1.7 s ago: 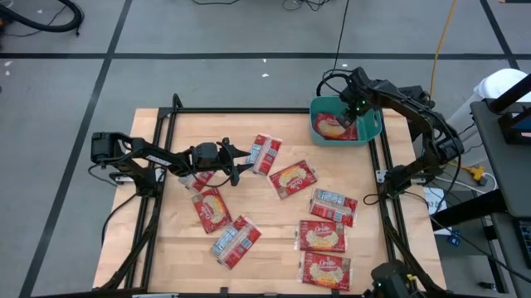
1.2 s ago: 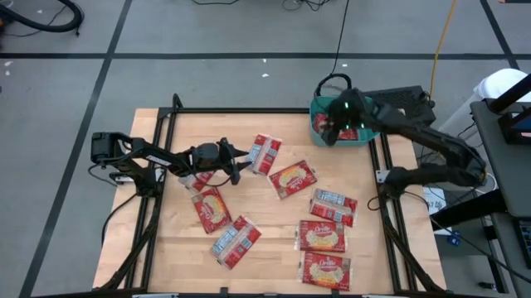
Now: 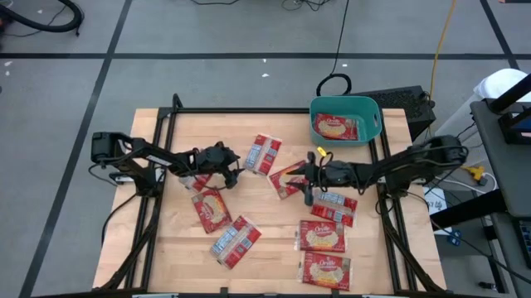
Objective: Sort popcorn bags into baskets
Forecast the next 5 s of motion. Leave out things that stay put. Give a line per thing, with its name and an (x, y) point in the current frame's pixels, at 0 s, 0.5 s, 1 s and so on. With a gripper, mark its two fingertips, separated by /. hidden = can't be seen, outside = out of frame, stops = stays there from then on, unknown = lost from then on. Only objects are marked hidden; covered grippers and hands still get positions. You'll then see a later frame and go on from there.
red popcorn bag: (263, 154) (266, 154) (270, 154) (271, 156) (273, 157) (274, 159) (272, 160) (271, 164) (270, 167) stops
robot's left gripper: (240, 158)/(245, 170) (245, 162)/(249, 173) (252, 165)/(252, 165) (256, 153)/(256, 153) (258, 157)/(258, 157) (259, 157)/(259, 157) (259, 159)/(259, 160) (258, 144)/(259, 156) (263, 155)/(265, 170) (264, 162)/(265, 170) (264, 163)/(264, 164)
robot's right gripper: (285, 183)/(286, 174) (282, 185)/(283, 177) (282, 182)/(283, 174) (279, 173)/(283, 165) (278, 169)/(282, 158) (278, 172)/(280, 162) (274, 164)/(274, 163) (275, 166)/(276, 165) (274, 172)/(275, 170) (273, 170)/(273, 168) (273, 165)/(273, 163)

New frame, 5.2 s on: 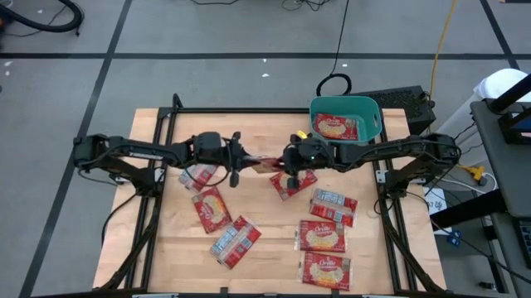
red popcorn bag: (265, 165) (255, 161) (248, 162) (254, 160) (258, 159) (270, 155) (298, 136) (320, 114) (332, 109) (333, 120) (335, 126)
robot's left gripper: (260, 162)/(260, 163) (244, 158)/(244, 159) (237, 160)/(237, 161) (240, 157)/(240, 158) (248, 156)/(248, 157) (250, 150)/(250, 161) (250, 150)/(252, 160) (253, 166)/(252, 175) (253, 176)/(252, 184) stops
robot's right gripper: (274, 164)/(274, 161) (277, 171)/(279, 160) (274, 167)/(276, 156) (273, 165)/(274, 158) (274, 162)/(274, 160) (284, 160)/(284, 159) (317, 142)/(317, 141) (337, 116)/(337, 115) (351, 108)/(351, 108) (348, 121)/(349, 120) (346, 122)/(347, 120)

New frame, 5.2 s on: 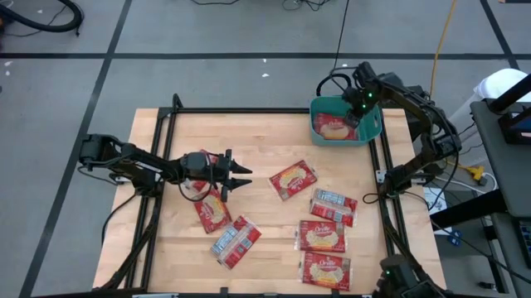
red popcorn bag: (200, 171) (200, 171) (201, 171) (201, 170) (202, 170) (202, 170) (202, 170) (202, 170) (202, 170) (202, 166) (212, 164)
robot's left gripper: (253, 173)/(252, 182) (253, 174)/(252, 183) (251, 170)/(252, 183) (248, 173)/(250, 184) (232, 178)/(236, 188) (213, 163)/(220, 170) (193, 179)/(200, 187) (186, 188)/(188, 196) (191, 183)/(193, 195) (201, 182)/(202, 183) (214, 175)/(214, 175)
robot's right gripper: (348, 119)/(351, 115) (333, 123)/(336, 118) (318, 152)/(320, 146) (307, 174)/(309, 168) (299, 187)/(300, 179) (294, 187)/(295, 180) (293, 185)/(294, 177) (292, 184)/(293, 176) (292, 184)/(293, 177) (292, 185)/(293, 178) (284, 186)/(285, 178)

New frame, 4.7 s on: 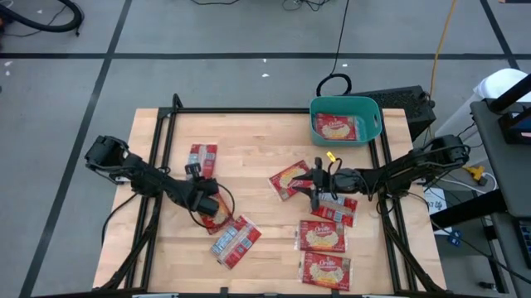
red popcorn bag: (202, 163) (220, 164) (227, 168) (232, 169) (236, 168) (239, 168) (258, 172) (266, 174) (267, 174) (264, 172) (261, 169)
robot's left gripper: (206, 180)/(206, 180) (220, 176)/(220, 176) (226, 177)/(226, 177) (229, 176)/(229, 176) (233, 176)/(233, 176) (235, 168)/(237, 172) (252, 160)/(255, 176) (266, 168)/(266, 180) (267, 171)/(267, 172) (252, 167)/(252, 168) (240, 164)/(240, 165)
robot's right gripper: (291, 187)/(292, 179) (271, 185)/(272, 177) (247, 180)/(247, 173) (244, 178)/(244, 166) (243, 170)/(243, 164) (250, 168)/(250, 168) (269, 171)/(269, 170) (274, 172)/(274, 172) (272, 173)/(272, 172) (283, 171)/(284, 164) (283, 170)/(284, 163)

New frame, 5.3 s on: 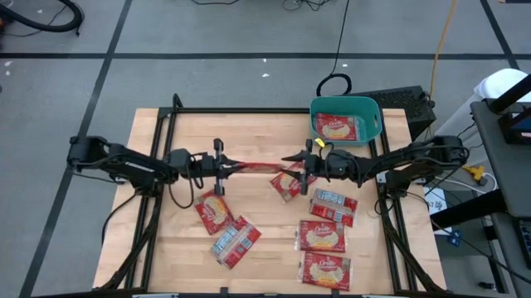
red popcorn bag: (259, 167) (269, 167) (289, 151) (315, 124) (336, 104) (335, 111) (334, 117) (334, 123) (335, 125) stops
robot's left gripper: (246, 165)/(246, 166) (257, 165)/(257, 167) (257, 153)/(258, 161) (257, 156)/(259, 166) (257, 159)/(259, 169) (257, 159)/(259, 169) (257, 159)/(259, 168) (257, 159)/(259, 168) (257, 160)/(259, 170) stops
robot's right gripper: (280, 169)/(281, 159) (280, 169)/(280, 166) (303, 151)/(303, 150) (320, 120)/(320, 120) (339, 96)/(340, 96) (341, 101)/(342, 101) (338, 113)/(339, 113) (337, 113)/(343, 112) (334, 113)/(343, 110) (333, 116)/(341, 113) (309, 150)/(312, 146)

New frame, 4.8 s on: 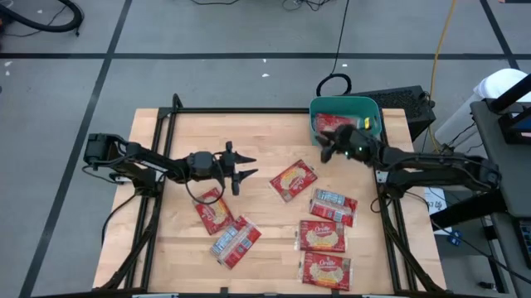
robot's left gripper: (257, 161)/(258, 170) (253, 179)/(254, 188) (259, 176)/(261, 190) (274, 182)/(276, 193) (278, 185)/(279, 187) (267, 165)/(267, 166) (275, 183)/(275, 193) (275, 178)/(275, 187) (275, 178)/(275, 178) (278, 174)/(278, 174) (279, 166)/(279, 166)
robot's right gripper: (315, 136)/(320, 132) (307, 169)/(310, 163) (301, 187)/(303, 180) (301, 206)/(302, 199) (302, 208)/(304, 200) (304, 197)/(306, 191) (305, 194)/(308, 187) (305, 199)/(308, 192) (304, 199)/(306, 193) (295, 189)/(297, 183) (289, 174)/(292, 161)

